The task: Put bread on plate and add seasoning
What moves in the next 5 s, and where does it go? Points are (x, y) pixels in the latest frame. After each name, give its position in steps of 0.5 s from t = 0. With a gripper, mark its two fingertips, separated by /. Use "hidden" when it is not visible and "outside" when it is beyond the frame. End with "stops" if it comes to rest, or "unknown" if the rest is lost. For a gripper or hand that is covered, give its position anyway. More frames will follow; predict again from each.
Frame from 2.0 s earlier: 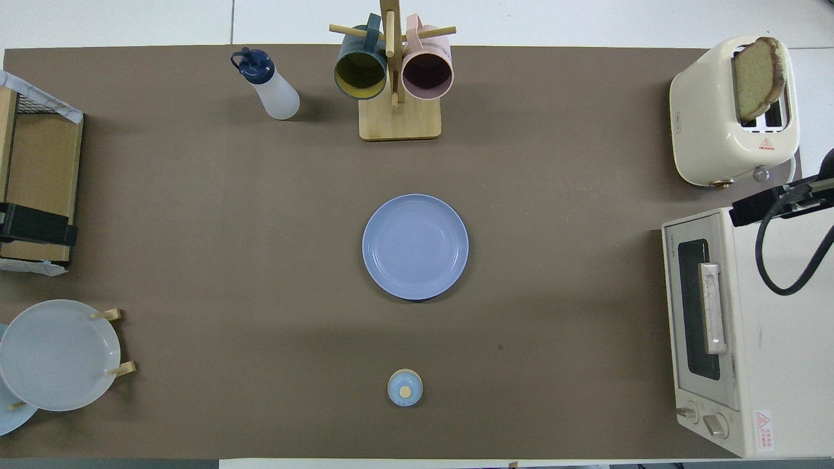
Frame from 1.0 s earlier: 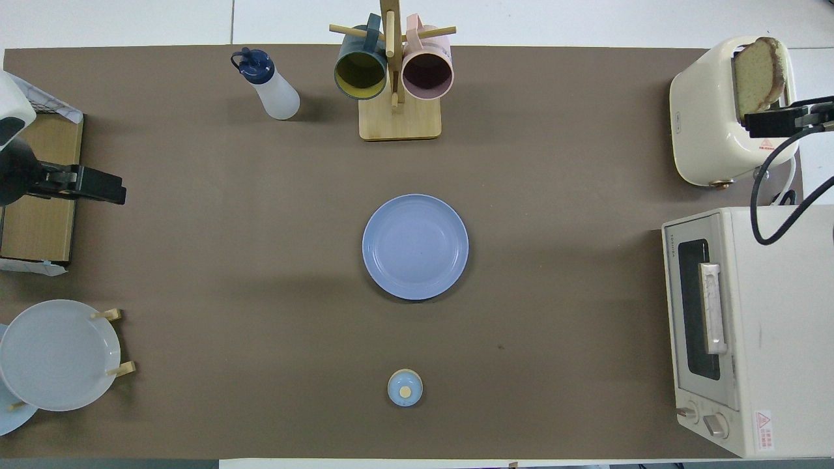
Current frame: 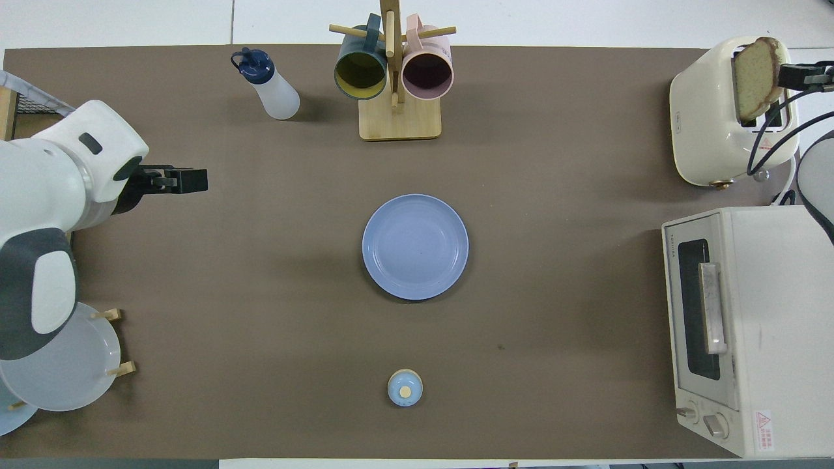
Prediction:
slice of bread: (757, 81) (757, 81) (756, 81) (759, 82) (740, 114) (553, 188) (442, 229) (395, 245) (404, 253) (415, 256) (426, 255)
seasoning bottle with blue cap: (268, 86) (268, 86) (268, 86) (268, 86) (268, 86) (268, 86) (267, 85) (269, 79) (251, 68) (226, 72) (219, 120)
robot's left gripper: (197, 173)/(135, 171) (279, 153)/(228, 150) (297, 132)/(251, 135) (304, 98)/(257, 103) (286, 90)/(239, 97) (292, 81)/(246, 88) (297, 83)/(253, 90) (290, 78)/(264, 82) (269, 61)/(246, 66) (244, 72)/(217, 69) (219, 141)/(196, 124)
robot's right gripper: outside/(784, 68) (811, 54)/(765, 54) (777, 57)/(761, 58) (817, 55)/(811, 57) (756, 71)/(750, 74) (568, 151)/(563, 152) (426, 209)/(421, 209) (401, 224)/(397, 224) (410, 235)/(406, 235) (433, 240)/(424, 239) (460, 242)/(429, 239)

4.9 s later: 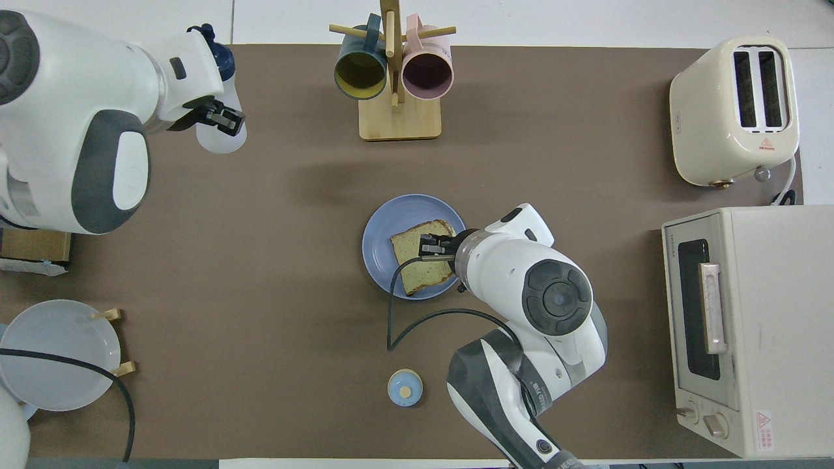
seasoning bottle with blue cap: (218, 96) (224, 178) (273, 259) (286, 280) (287, 283) (287, 283) (286, 283) (283, 281) (278, 276) (277, 274) (285, 281)
robot's left gripper: (232, 119)/(206, 105) (226, 201)/(210, 177) (278, 283)/(271, 256) (283, 303)/(279, 276) (283, 305)/(279, 277) (283, 305)/(279, 277) (283, 305)/(279, 277) (282, 305)/(278, 277) (277, 299)/(272, 271) (275, 298)/(270, 270) (281, 306)/(278, 278)
robot's right gripper: (458, 241)/(429, 238) (471, 240)/(421, 236) (481, 215)/(428, 204) (463, 237)/(403, 219) (385, 251)/(349, 241) (325, 268)/(293, 262) (321, 266)/(297, 262) (316, 263)/(308, 261) (309, 251)/(301, 248) (310, 247)/(302, 243) (316, 231)/(309, 227)

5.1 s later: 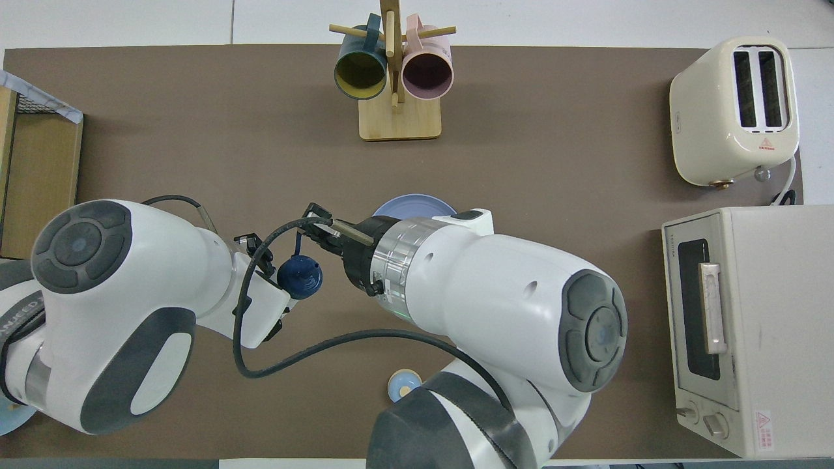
seasoning bottle with blue cap: (287, 283) (277, 276) (300, 258) hidden (336, 244) (343, 233) (353, 229) (372, 250) (369, 244) (343, 221) (359, 233)
robot's left gripper: (281, 306)/(277, 278) (256, 294)/(251, 266) (272, 274)/(266, 246) (306, 269)/(304, 243) (325, 256)/(326, 229) (326, 233)/(332, 209) (335, 230)/(345, 206) (359, 255)/(369, 232) (322, 223)/(329, 198) (357, 252)/(367, 228) (350, 252)/(358, 229)
robot's right gripper: (320, 233)/(307, 225) (379, 242)/(327, 209) (561, 224)/(502, 211) (753, 209)/(679, 206) (764, 195)/(691, 196) (783, 203)/(709, 209) (795, 201)/(721, 207) (809, 202)/(735, 206) (810, 189)/(738, 193) stops

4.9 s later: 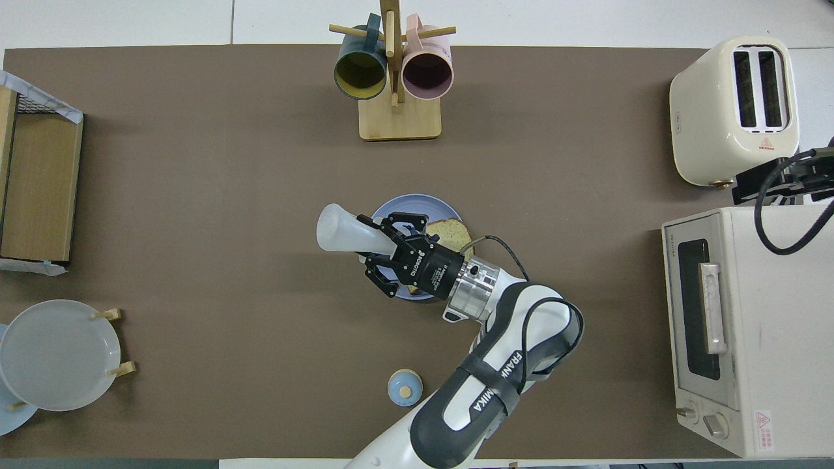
seasoning bottle with blue cap: (364, 236) (349, 227) (365, 243) (345, 234) (274, 188) hidden (246, 85) (262, 80) stops
robot's left gripper: (364, 263)/(374, 240) (327, 231)/(334, 208) (364, 260)/(373, 238) (324, 230)/(328, 207) (266, 191)/(255, 164) (252, 133)/(228, 115) (254, 96)/(228, 86) (279, 89)/(255, 83) stops

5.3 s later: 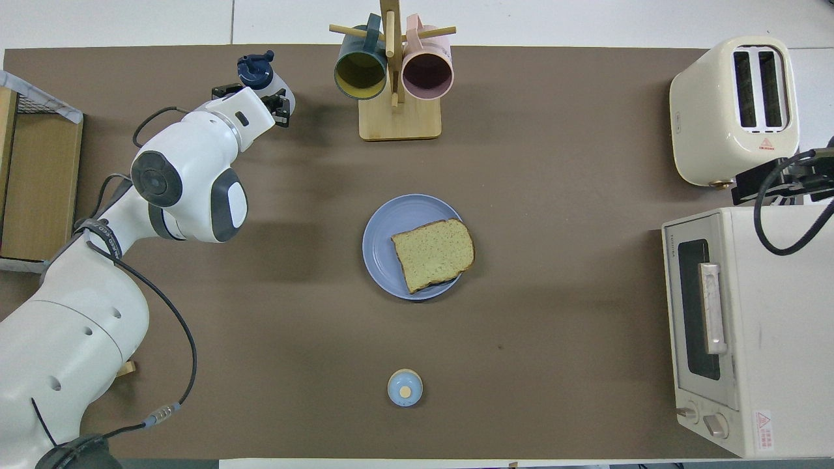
robot's left gripper: (280, 90)/(261, 84) (285, 96)/(257, 88) (287, 101)/(245, 88) (284, 104)/(241, 92) (273, 113)/(229, 101) (268, 144)/(221, 131) (316, 185)/(265, 173) (272, 188)/(210, 175) (160, 201)/(91, 192) (115, 200)/(44, 196) (79, 229)/outside

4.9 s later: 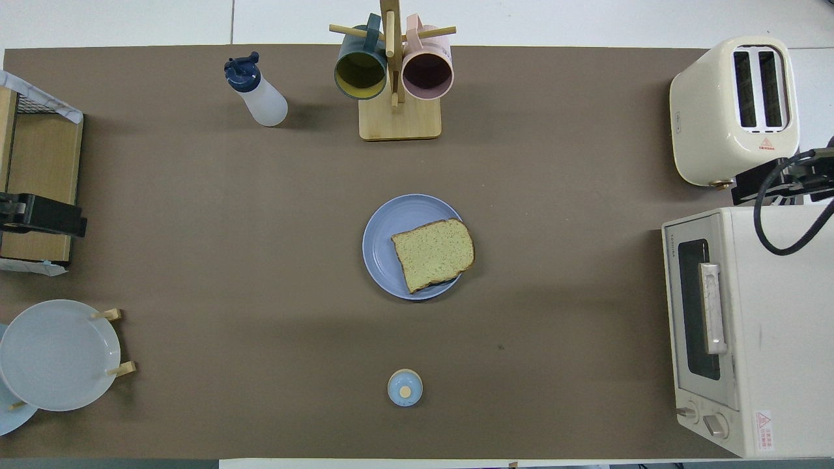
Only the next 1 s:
robot's left gripper: (74, 227)/outside (103, 224)/(27, 219) (102, 221)/(28, 219)

